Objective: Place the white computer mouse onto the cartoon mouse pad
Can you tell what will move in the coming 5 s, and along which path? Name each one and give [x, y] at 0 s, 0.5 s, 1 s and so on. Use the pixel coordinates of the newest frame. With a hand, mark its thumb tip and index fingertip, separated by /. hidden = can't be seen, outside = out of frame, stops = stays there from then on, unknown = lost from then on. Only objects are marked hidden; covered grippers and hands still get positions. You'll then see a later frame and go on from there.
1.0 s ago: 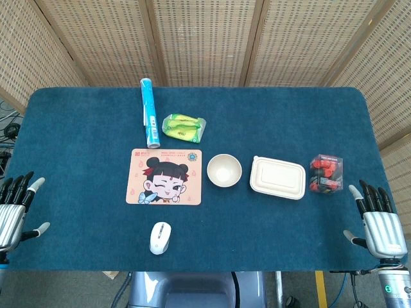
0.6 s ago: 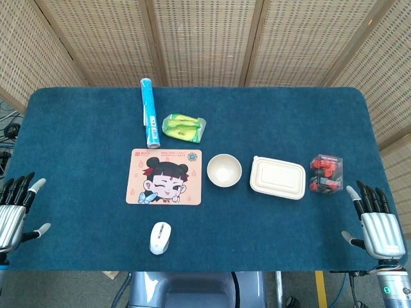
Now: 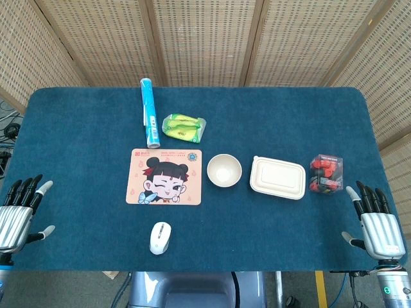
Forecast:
white computer mouse: [160, 238] [160, 238] [160, 238] [160, 238] [160, 238] [160, 238] [160, 238] [160, 238] [159, 239] [158, 236] [156, 223]
left robot hand: [54, 227]/[52, 182] [70, 225]/[78, 182] [92, 240]/[119, 204] [107, 244]/[144, 218] [125, 241]/[165, 223] [142, 239]/[179, 227] [147, 240]/[183, 230] [149, 241]/[181, 234] [150, 241]/[176, 236] [148, 239]/[173, 233] [146, 227]/[171, 219]
right robot hand: [342, 233]/[347, 187] [342, 233]/[347, 187] [344, 232]/[349, 187] [346, 231]/[353, 186] [349, 229]/[357, 185] [351, 228]/[360, 183] [352, 228]/[362, 183] stops

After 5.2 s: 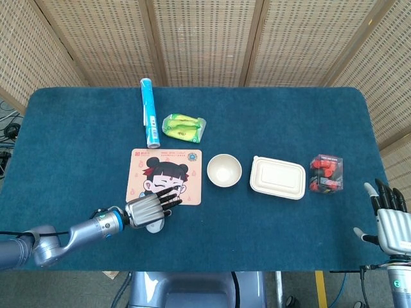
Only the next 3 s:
white computer mouse: [155, 217] [155, 195] [161, 180] [165, 179] stops
left robot hand: [145, 221]/[170, 213] [145, 199]/[169, 189] [151, 185]/[175, 173] [154, 184]/[180, 171] [150, 184]/[185, 164] [140, 189]/[171, 160] [114, 204]/[137, 166]

